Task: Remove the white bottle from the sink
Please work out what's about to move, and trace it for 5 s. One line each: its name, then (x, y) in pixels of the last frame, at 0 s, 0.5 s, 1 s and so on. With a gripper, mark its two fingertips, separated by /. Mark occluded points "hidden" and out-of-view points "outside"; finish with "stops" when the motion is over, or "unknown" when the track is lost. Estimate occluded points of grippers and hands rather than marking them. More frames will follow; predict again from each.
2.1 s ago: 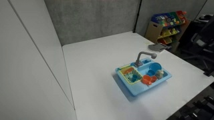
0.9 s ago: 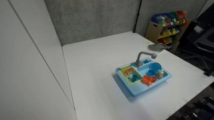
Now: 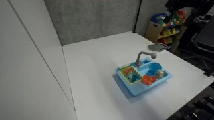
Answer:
gripper: (185, 26)/(166, 24) (185, 30)/(167, 27) (186, 35)/(168, 32) (176, 42)/(161, 39) (172, 46)/(158, 44) (172, 46)/(158, 44) (175, 45)/(160, 42) (173, 46)/(160, 43) (170, 49)/(158, 46) (170, 53)/(158, 50) (172, 58)/(160, 57)

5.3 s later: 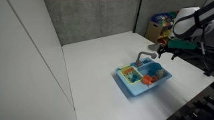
small white bottle: (159, 74) (159, 74) (159, 74) (159, 74) (159, 74) (159, 74) (159, 74) (159, 74) (160, 74) (160, 72) (161, 67)
gripper: (172, 60)/(160, 58) (171, 60)/(159, 59) (169, 63)/(157, 62) (168, 66)/(157, 66) (168, 69)/(158, 69) (166, 69)/(156, 70) (165, 70)/(155, 72) (161, 71)/(156, 72) (160, 71)/(157, 72) (161, 69)/(157, 69) (162, 64)/(159, 64)

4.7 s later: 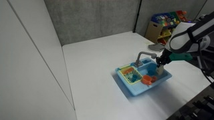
small white bottle: (160, 70) (162, 65) (167, 62) (167, 62) (167, 62) (168, 63) (168, 65) stops
gripper: (161, 67)/(158, 67) (163, 62)/(160, 62) (168, 60)/(165, 59) (171, 59)/(168, 59) (170, 61)/(166, 61) (170, 61)/(166, 60) (170, 64)/(167, 63) (172, 66)/(168, 65) (172, 64)/(169, 63) stops

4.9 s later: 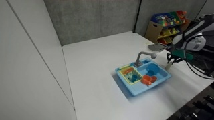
gripper: (171, 65)/(168, 64) (174, 65)/(166, 62) (175, 64)/(165, 61) (177, 60)/(166, 58) (179, 59)/(168, 57) (184, 59)/(172, 59) (186, 61)/(174, 62) (186, 62)/(174, 64) (185, 62)/(174, 65) (185, 62)/(174, 64) (189, 58)/(178, 61)

